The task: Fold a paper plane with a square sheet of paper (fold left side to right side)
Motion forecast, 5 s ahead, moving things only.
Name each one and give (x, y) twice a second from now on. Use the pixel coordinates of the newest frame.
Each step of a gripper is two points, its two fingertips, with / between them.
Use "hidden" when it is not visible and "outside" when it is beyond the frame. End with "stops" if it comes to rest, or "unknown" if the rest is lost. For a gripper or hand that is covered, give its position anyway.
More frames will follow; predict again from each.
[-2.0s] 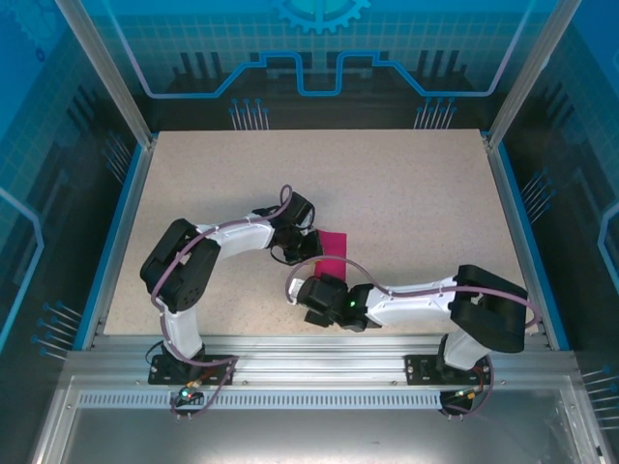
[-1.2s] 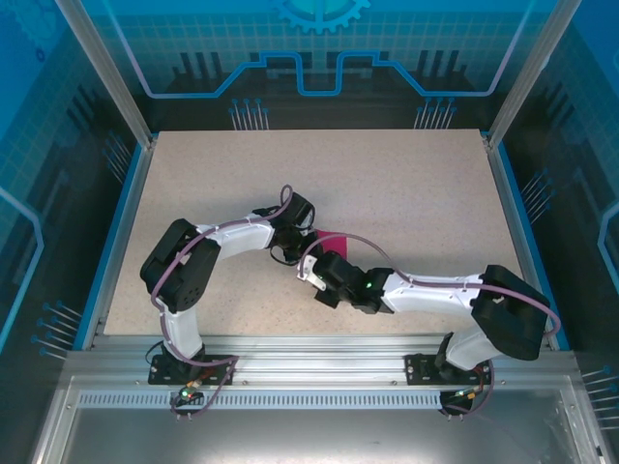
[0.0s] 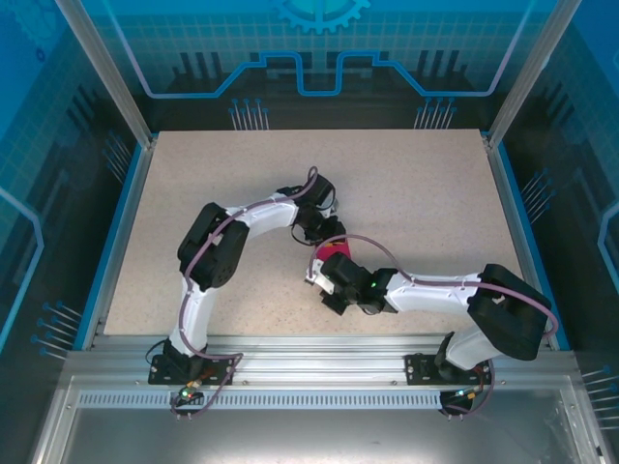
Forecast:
robot's right gripper: (325, 290)/(325, 290) (332, 284)/(332, 284) (343, 271)/(343, 271) (347, 268)/(347, 268) (349, 267)/(349, 267) stops

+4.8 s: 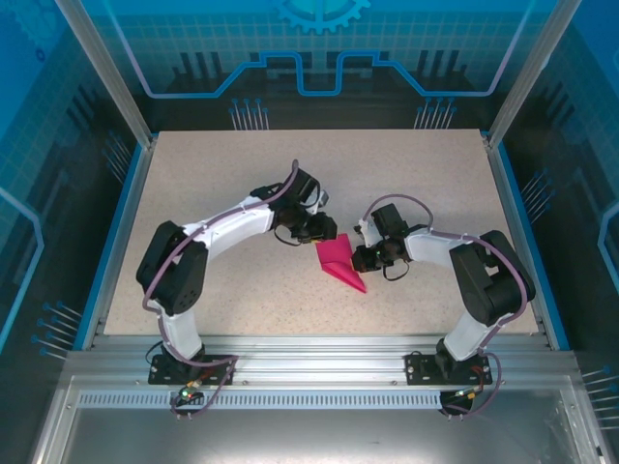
robot's left gripper: (325, 240)/(334, 239) (337, 266)/(344, 264) (336, 271)/(342, 269) stops
robot's right gripper: (354, 267)/(354, 267) (354, 267)/(354, 267) (354, 267)/(354, 267) (354, 267)/(354, 267) (358, 266)/(364, 265) (347, 282)/(352, 282) (349, 291)/(354, 291) (353, 297)/(357, 297) (355, 287)/(357, 288) (357, 292)/(357, 292) (357, 293)/(358, 293)

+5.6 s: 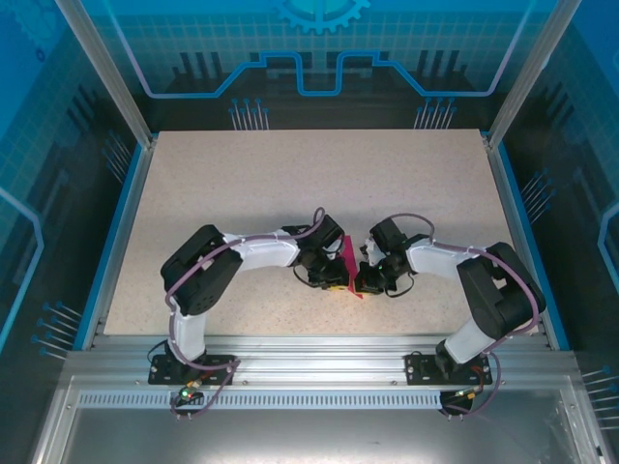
robot's left gripper: (342, 288)/(346, 287) (343, 289)/(347, 288) (348, 281)/(352, 281) (350, 281)/(353, 281) (341, 287)/(345, 286) (346, 279)/(349, 278) (345, 284)/(349, 283) (338, 278)/(342, 277) (320, 262)/(325, 261) (330, 265)/(335, 264) (337, 278)/(342, 278)

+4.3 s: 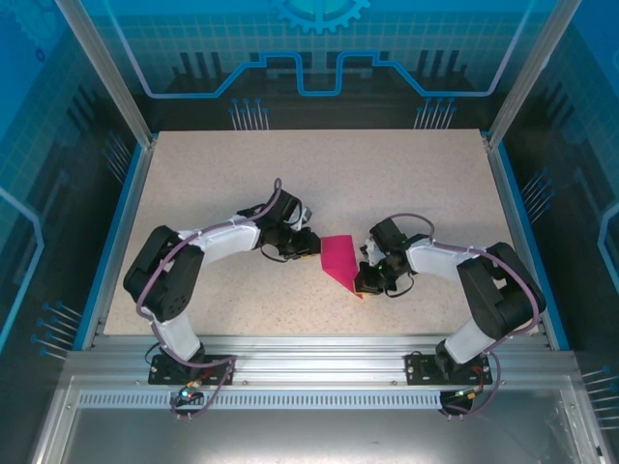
robot's left gripper: (314, 255)/(320, 253) (338, 276)/(343, 276) (337, 278)/(342, 278) (337, 278)/(342, 278) (337, 278)/(341, 278) (337, 278)/(341, 278) (335, 276)/(342, 275) (313, 251)/(329, 247) (314, 266)/(329, 260) (324, 263)/(338, 258) (330, 262)/(335, 260)
robot's right gripper: (358, 293)/(358, 293) (358, 293)/(358, 293) (361, 294)/(361, 294) (349, 289)/(349, 289) (355, 293)/(355, 293) (363, 298)/(363, 298) (373, 301)/(376, 302) (353, 266)/(365, 266) (356, 271)/(367, 271) (357, 271)/(366, 271) (363, 265)/(376, 263)

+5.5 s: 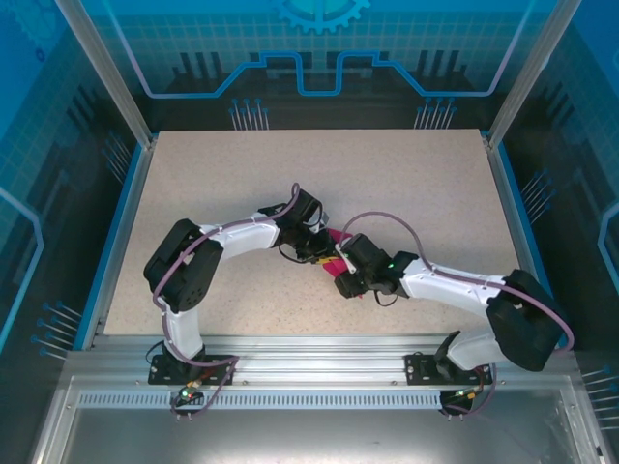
robot's left gripper: (332, 260)/(337, 258) (332, 258)/(337, 256) (322, 256)/(333, 252) (310, 251)/(323, 245) (327, 267)/(334, 263) (333, 266)/(340, 263) stops
robot's right gripper: (342, 283)/(357, 274) (344, 282)/(357, 274) (349, 277)/(352, 275) (348, 276)/(348, 276) (349, 277)/(349, 277) (348, 277)/(349, 277) (349, 276)/(356, 273) (346, 262)/(354, 262) (343, 264)/(349, 264) (344, 266)/(349, 267) (351, 265)/(351, 265)

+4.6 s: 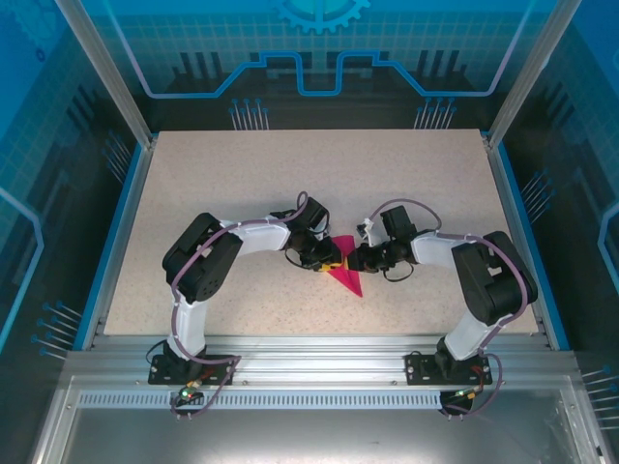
robot's left gripper: (333, 268)/(339, 266) (333, 268)/(340, 266) (333, 268)/(340, 266) (333, 268)/(339, 266) (333, 268)/(339, 266) (333, 268)/(339, 266) (332, 268)/(339, 266) (332, 268)/(339, 266) (335, 261)/(343, 258) (345, 249)/(352, 246) (341, 256)/(349, 253)
robot's right gripper: (345, 267)/(348, 267) (352, 265)/(352, 265) stops

